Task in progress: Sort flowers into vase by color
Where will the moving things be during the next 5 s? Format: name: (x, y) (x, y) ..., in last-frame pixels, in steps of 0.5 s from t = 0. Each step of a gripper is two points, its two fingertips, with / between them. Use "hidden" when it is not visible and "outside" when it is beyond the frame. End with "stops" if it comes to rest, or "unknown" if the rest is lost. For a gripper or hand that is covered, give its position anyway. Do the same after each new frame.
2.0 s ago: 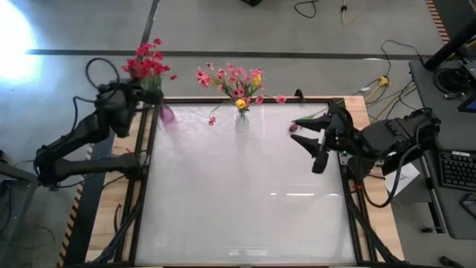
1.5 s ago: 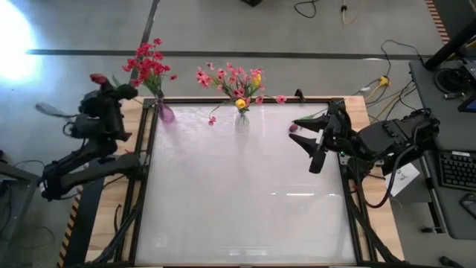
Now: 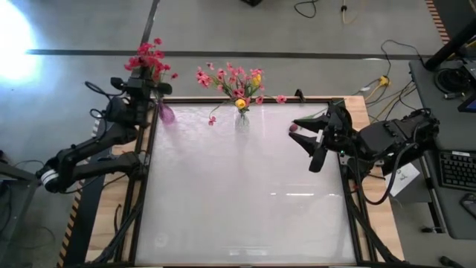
red tulip: (154, 89) (155, 93) (155, 98) (156, 102) stops
dark red tulip: (315, 115) (315, 115) (315, 115) (315, 115) (315, 115) (315, 115) (315, 117) (313, 121) (308, 131) (286, 139) (253, 143)
robot's left gripper: (147, 62)/(147, 62) (149, 73)/(149, 73) (158, 86)/(163, 87) (149, 94)/(162, 97) (149, 104)/(161, 109) (140, 109)/(151, 114) (140, 111)/(145, 119) (133, 113)/(138, 123) (149, 98)/(154, 110) (174, 104)/(174, 115) (203, 129)/(205, 143)
robot's right gripper: (289, 133)/(293, 122) (291, 131)/(295, 120) (291, 131)/(295, 120) (292, 144)/(300, 128) (302, 137)/(307, 123) (303, 138)/(307, 126) (311, 127)/(311, 118) (310, 127)/(310, 123) (311, 126)/(311, 126) (288, 154)/(288, 154) (250, 145)/(250, 145)

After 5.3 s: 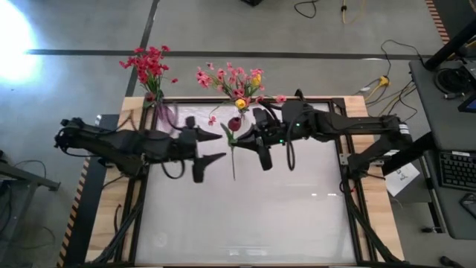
dark red tulip: (234, 145) (233, 148) (213, 133) (180, 106) (151, 81) (151, 77) (150, 76) (152, 75) (154, 73) (153, 76) (150, 83)
robot's left gripper: (221, 136)/(225, 152) (233, 142)/(236, 154) (234, 149)/(234, 149) (179, 107)/(179, 107) (155, 80)/(155, 80) (158, 74)/(158, 74) (153, 73)/(153, 73) (153, 73)/(153, 73) (154, 74)/(154, 74) (145, 77)/(145, 77) (149, 86)/(149, 86)
robot's right gripper: (234, 143)/(234, 143) (233, 150)/(233, 150) (232, 154)/(232, 151) (247, 134)/(248, 118) (244, 122)/(248, 107) (244, 121)/(248, 107) (244, 120)/(248, 106) (244, 119)/(248, 106) (244, 121)/(248, 107) stops

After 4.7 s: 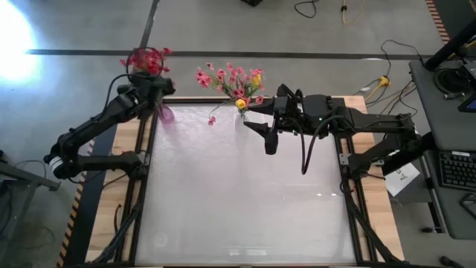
red tulip: (156, 105) hidden hidden hidden (165, 112) (165, 112) (166, 110) (169, 110) (171, 109) (176, 107) (181, 105)
dark red tulip: (152, 77) (148, 86) (147, 88) (152, 89) (157, 91) (160, 91) (161, 90) (167, 88) (170, 88) (175, 89) (179, 90)
purple glass vase: (165, 112) (164, 111) (163, 110) (167, 114) (171, 118) (173, 119) (174, 118) (175, 117) (175, 117) (179, 116) (182, 116)
bunch of small red flowers: (150, 75) (146, 74) (144, 74) (150, 77) (157, 80) (160, 81) (161, 79) (161, 79) (161, 78) (164, 79) (166, 80)
robot's left gripper: (146, 80)/(146, 80) (151, 89)/(151, 89) (150, 92)/(156, 91) (147, 88)/(158, 88) (154, 89)/(165, 89) (158, 87)/(159, 87) (155, 81)/(155, 81) (156, 83)/(160, 83) (158, 88)/(162, 87) (163, 90)/(164, 89) (164, 93)/(168, 91)
robot's right gripper: (245, 122)/(249, 109) (245, 123)/(249, 110) (245, 123)/(249, 110) (252, 118)/(256, 105) (253, 120)/(257, 108) (254, 122)/(258, 109) (255, 123)/(259, 111) (256, 125)/(260, 113) (256, 125)/(260, 113) (259, 126)/(263, 116) (260, 129)/(264, 119)

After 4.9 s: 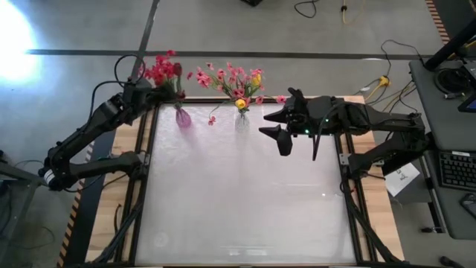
robot's left gripper: (165, 93)/(167, 91) (168, 99)/(177, 100) (190, 141)/(190, 150) (191, 155)/(191, 157) (195, 164)/(194, 166) (193, 170)/(193, 172) (184, 173)/(184, 175) (184, 175)/(184, 177) stops
robot's right gripper: (260, 129)/(264, 118) (264, 132)/(268, 122) (261, 149)/(260, 141) (285, 138)/(285, 138) (290, 162)/(290, 162) (301, 159)/(301, 159) (300, 165)/(300, 164) stops

